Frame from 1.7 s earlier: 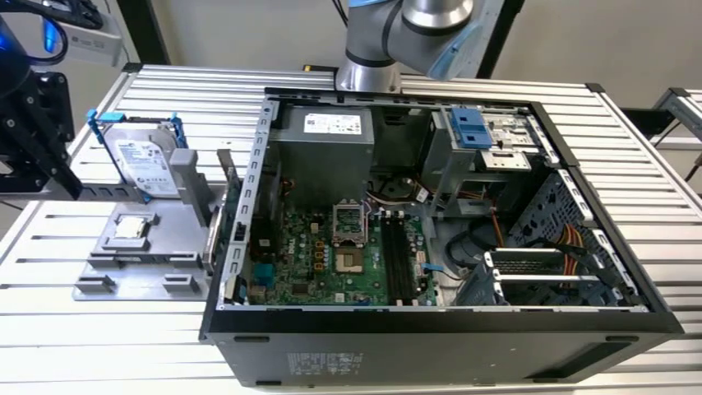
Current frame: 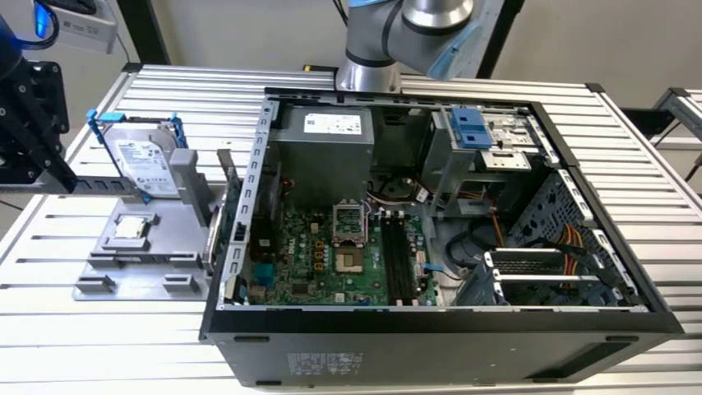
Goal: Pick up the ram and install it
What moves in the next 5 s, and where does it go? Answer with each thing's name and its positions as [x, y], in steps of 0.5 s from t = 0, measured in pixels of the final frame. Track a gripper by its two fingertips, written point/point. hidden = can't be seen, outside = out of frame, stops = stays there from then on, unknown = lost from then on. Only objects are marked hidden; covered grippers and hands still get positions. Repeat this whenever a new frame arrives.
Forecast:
blue RAM stick: [64, 185] [64, 185] [65, 185] [69, 185] [77, 185] [85, 185] [93, 185] [103, 185] [112, 185] [124, 185] [136, 185]
gripper: [64, 186]/[64, 186] [64, 185]/[64, 185] [64, 185]/[64, 185] [66, 185]/[66, 185] [74, 185]/[74, 185] [83, 186]/[83, 186] [94, 186]/[94, 186] [104, 186]/[104, 186] [116, 186]/[116, 186] [127, 186]/[127, 186] [138, 186]/[138, 186]

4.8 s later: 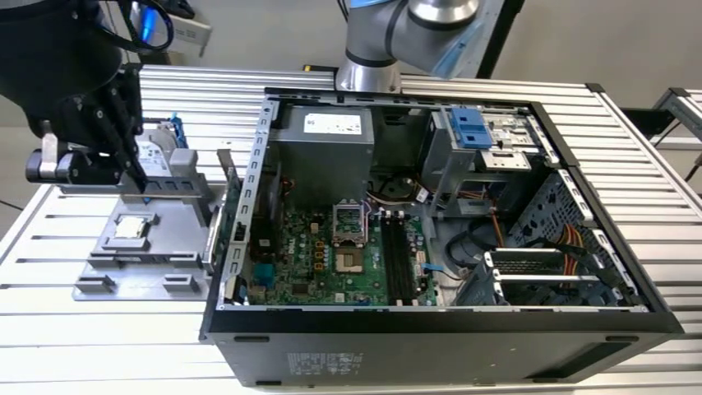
blue RAM stick: [132, 185] [142, 185] [152, 185] [161, 185] [170, 185] [180, 186] [191, 187] [201, 187] [210, 187] [219, 187] [227, 187]
gripper: [134, 186]/[134, 186] [145, 186]/[145, 186] [156, 186]/[156, 186] [166, 186]/[166, 186] [174, 186]/[174, 186] [184, 186]/[184, 186] [195, 187]/[195, 187] [206, 187]/[206, 187] [216, 187]/[216, 187] [225, 187]/[225, 187] [234, 187]/[234, 187]

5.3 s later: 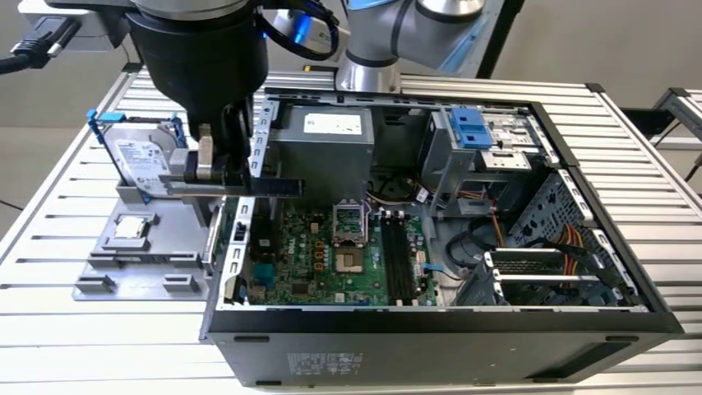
blue RAM stick: [234, 187] [243, 187] [254, 187] [264, 187] [274, 187] [285, 187] [295, 187] [306, 187] [317, 187] [327, 187] [337, 187]
gripper: [240, 187]/[240, 187] [250, 187]/[250, 187] [260, 187]/[260, 187] [271, 187]/[271, 187] [282, 187]/[282, 187] [292, 187]/[292, 187] [303, 188]/[303, 188] [313, 188]/[313, 188] [324, 188]/[324, 188] [334, 188]/[334, 188] [343, 188]/[343, 188]

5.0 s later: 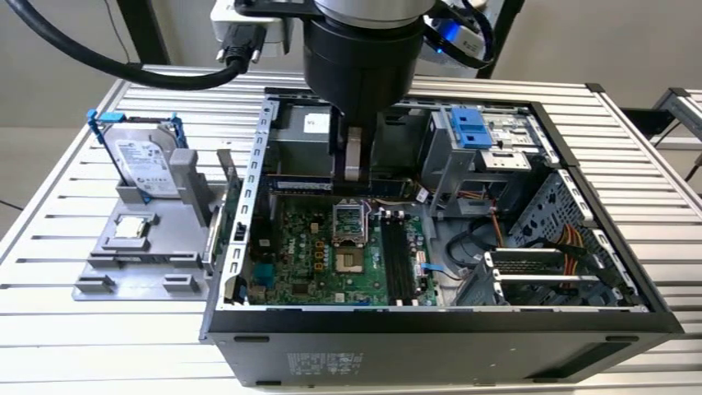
blue RAM stick: [337, 187] [346, 187] [356, 187] [364, 187] [371, 188] [378, 188] [383, 188] [386, 188] stops
gripper: [343, 188]/[343, 188] [352, 188]/[352, 188] [361, 188]/[361, 188] [370, 188]/[370, 188] [378, 188]/[378, 188] [384, 188]/[384, 188] [388, 188]/[388, 188] [392, 188]/[392, 188] stops

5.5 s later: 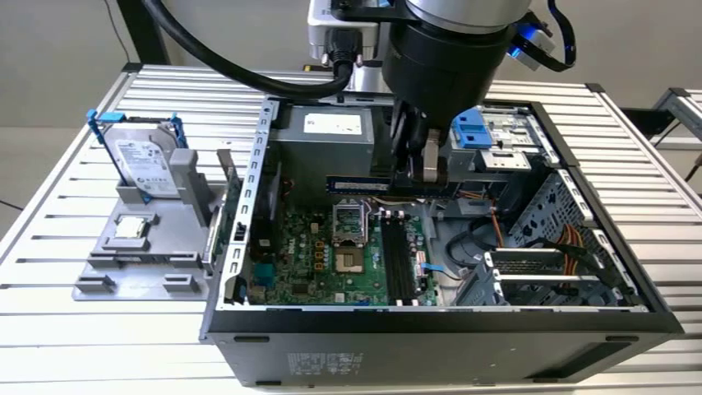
blue RAM stick: [393, 188] [395, 188] [398, 188] [400, 188] [405, 188] [409, 188] [413, 188] [417, 188] [421, 188] [424, 188] [427, 188]
gripper: [398, 188]/[398, 188] [400, 188]/[400, 188] [402, 188]/[402, 188] [405, 188]/[405, 188] [410, 189]/[410, 189] [414, 189]/[414, 189] [418, 189]/[418, 189] [422, 189]/[422, 189] [425, 189]/[425, 189] [429, 189]/[429, 189] [432, 189]/[432, 189]

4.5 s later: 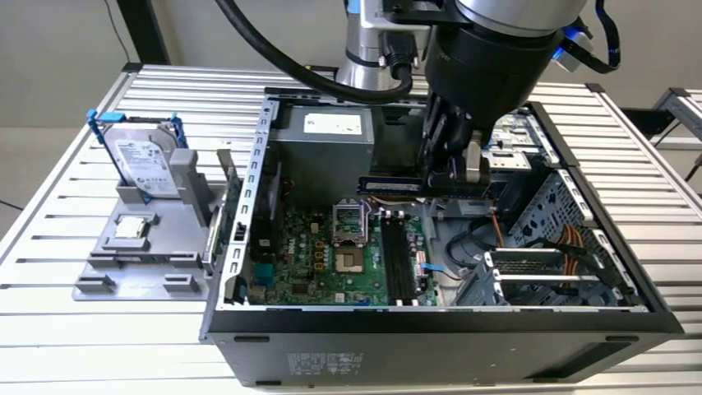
blue RAM stick: [424, 188] [427, 188] [429, 188] [430, 188] [431, 188] [433, 186] [435, 184] [437, 181] stops
gripper: [429, 189]/[429, 189] [432, 189]/[432, 189] [433, 189]/[433, 189] [434, 189]/[434, 189] [434, 189]/[434, 189] [436, 188]/[436, 188] [440, 186]/[440, 186] stops

